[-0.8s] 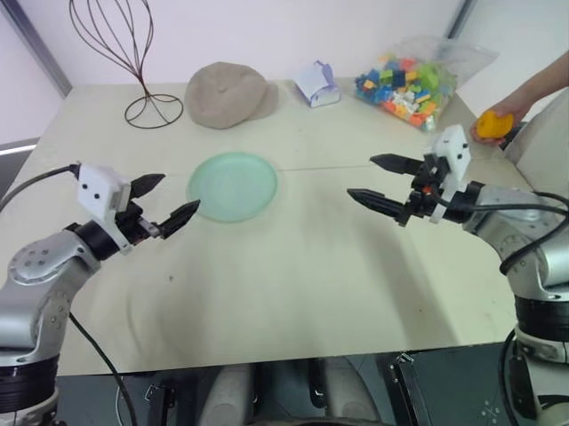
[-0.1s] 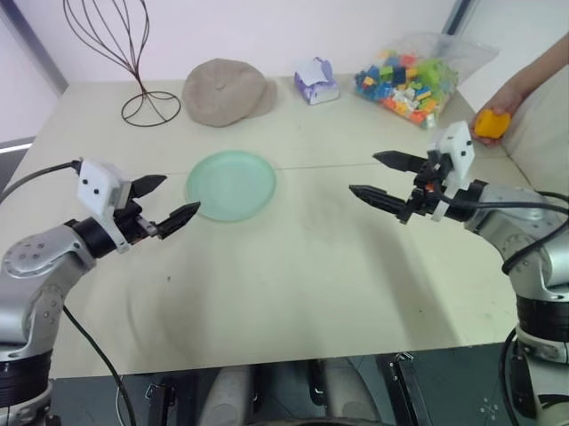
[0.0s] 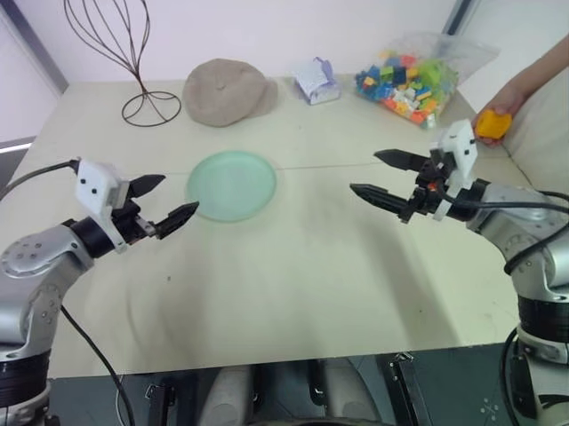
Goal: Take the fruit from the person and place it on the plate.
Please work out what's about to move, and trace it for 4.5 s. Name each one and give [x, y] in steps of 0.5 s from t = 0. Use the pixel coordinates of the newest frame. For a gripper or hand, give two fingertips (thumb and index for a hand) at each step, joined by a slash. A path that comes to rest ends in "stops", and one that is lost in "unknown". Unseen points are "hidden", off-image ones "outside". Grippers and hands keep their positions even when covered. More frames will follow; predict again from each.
yellow-orange fruit: [493, 124] [467, 112] [355, 99] [322, 105] [321, 107] [320, 108] [308, 122] [269, 155] [241, 184] [246, 193]
left gripper: [165, 176]/[199, 202] [162, 179]/[195, 206] [161, 179]/[194, 205] [167, 177]/[200, 202] [169, 178]/[203, 203] [169, 180]/[204, 204] [165, 181]/[200, 204] [153, 183]/[191, 206] [147, 187]/[185, 211] [147, 187]/[185, 210]
right gripper: [373, 154]/[349, 185] [379, 159]/[355, 191] [379, 158]/[354, 188] [360, 132]/[333, 151] [349, 118]/[323, 132] [341, 109]/[316, 120] [323, 116]/[300, 126] [281, 148]/[261, 161] [250, 174]/[230, 190] [253, 177]/[231, 197]
person's hand: [497, 112]/[474, 130] [475, 99]/[452, 110] [373, 89]/[329, 95] [344, 96]/[297, 105] [342, 98]/[295, 110] [342, 99]/[295, 112] [384, 109]/[351, 116] [465, 135]/[448, 131] [487, 156]/[466, 147] [493, 160]/[476, 150]

